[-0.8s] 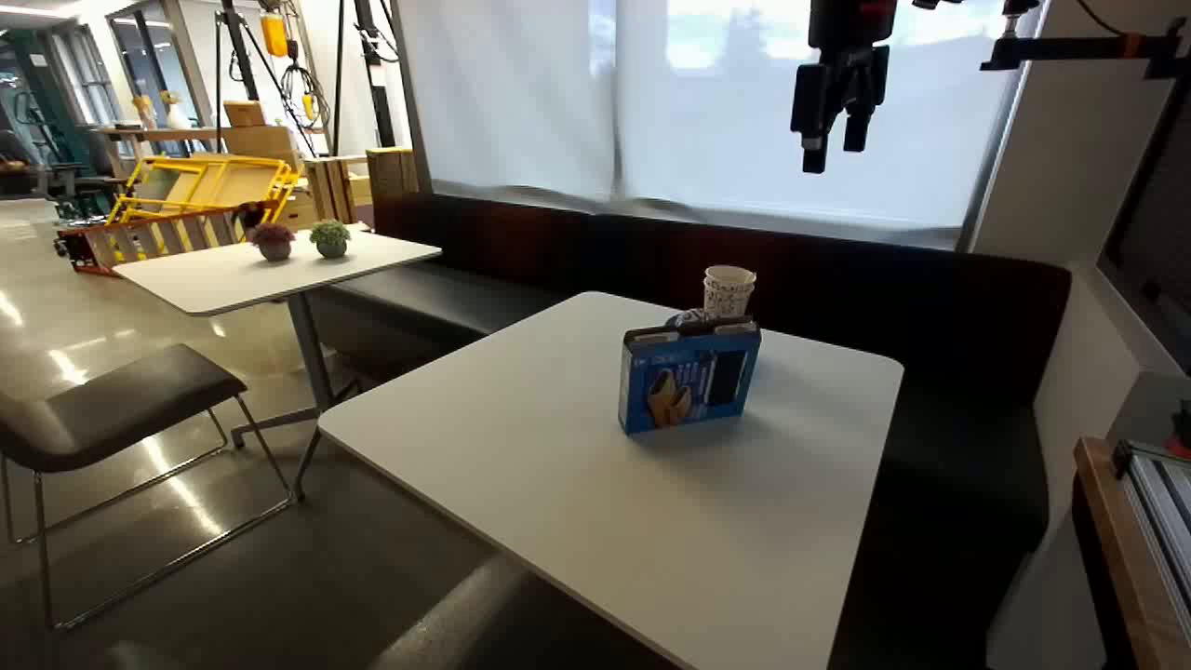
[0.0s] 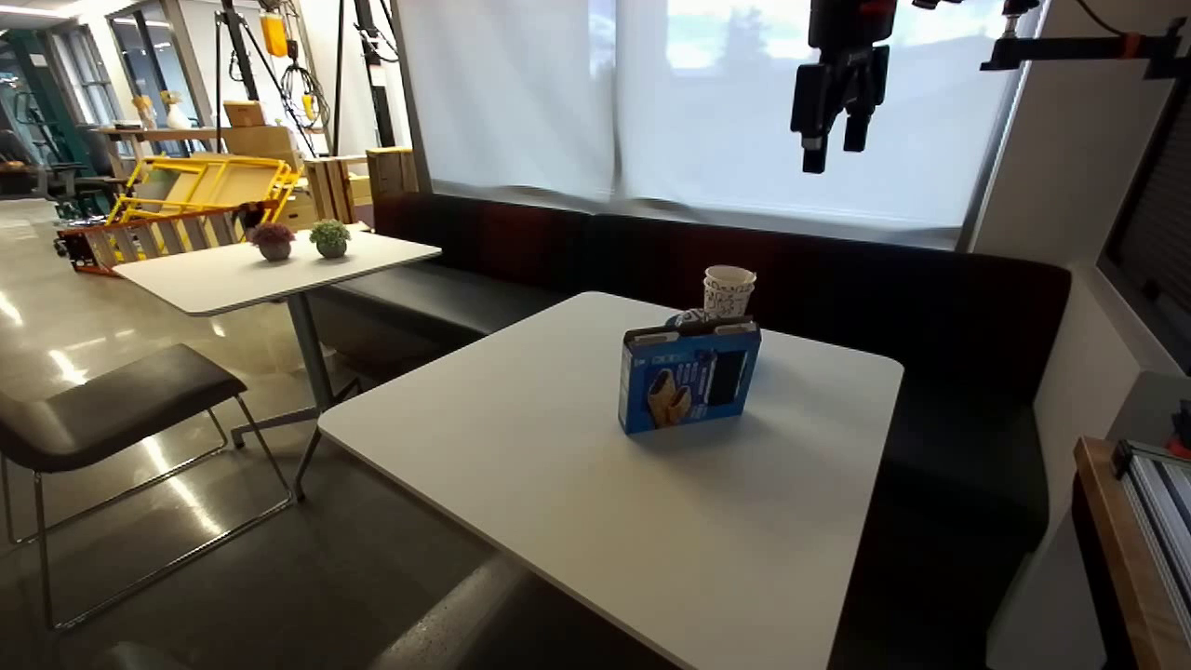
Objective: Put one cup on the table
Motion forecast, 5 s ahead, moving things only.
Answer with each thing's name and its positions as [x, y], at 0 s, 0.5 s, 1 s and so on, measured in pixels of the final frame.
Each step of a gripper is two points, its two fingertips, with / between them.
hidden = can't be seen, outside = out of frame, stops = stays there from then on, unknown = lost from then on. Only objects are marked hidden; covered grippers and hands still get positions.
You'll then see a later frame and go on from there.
gripper: [852, 151]/[816, 172] [841, 152]/[803, 171] [756, 178]/[712, 188] [737, 200]/[694, 209] [733, 213]/[691, 222] [735, 218]/[693, 228] [733, 236]/[692, 246] [722, 260]/[697, 267] [720, 269]/[703, 273] [712, 275]/[709, 275] [709, 259]/[707, 259]

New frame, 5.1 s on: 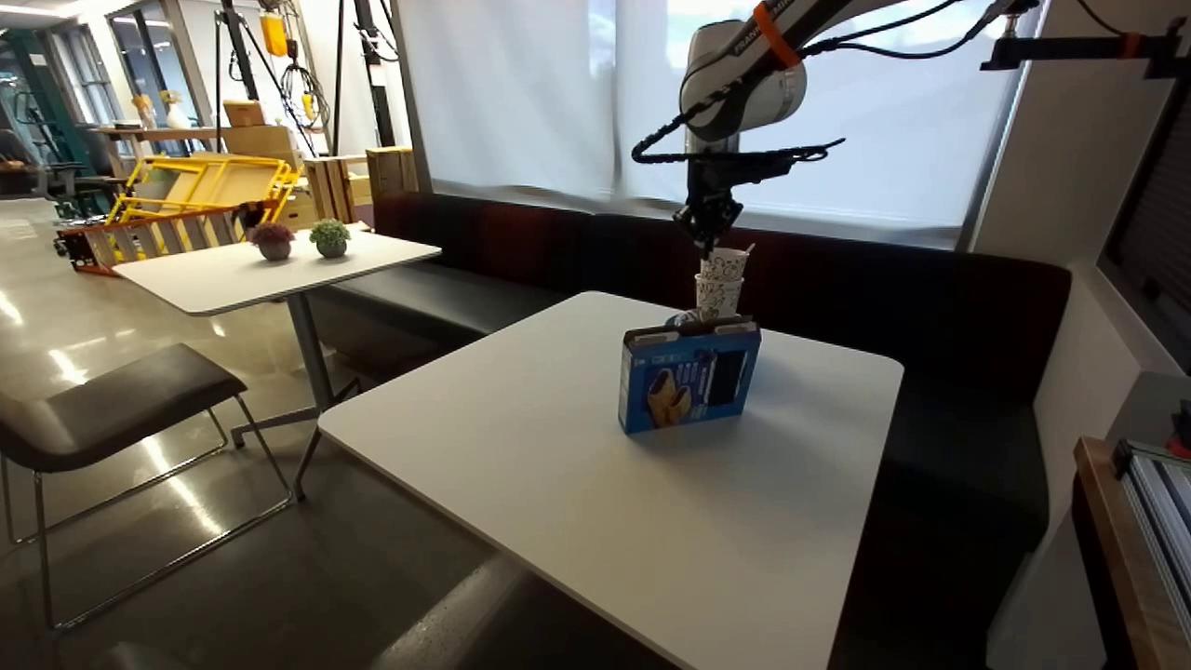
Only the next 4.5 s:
patterned paper cup with stirrer: [720, 281] [720, 262] [727, 246] [724, 239] [678, 262] [633, 286] [625, 290] [568, 336] [540, 371] [532, 400]
gripper: [708, 256]/[706, 257] [708, 237]/[706, 238] [714, 222]/[712, 222] [715, 210]/[713, 210] [667, 221]/[665, 222] [625, 262]/[624, 263] [618, 266]/[617, 267] [563, 315]/[563, 317] [539, 354]/[539, 356] [534, 383]/[535, 386]

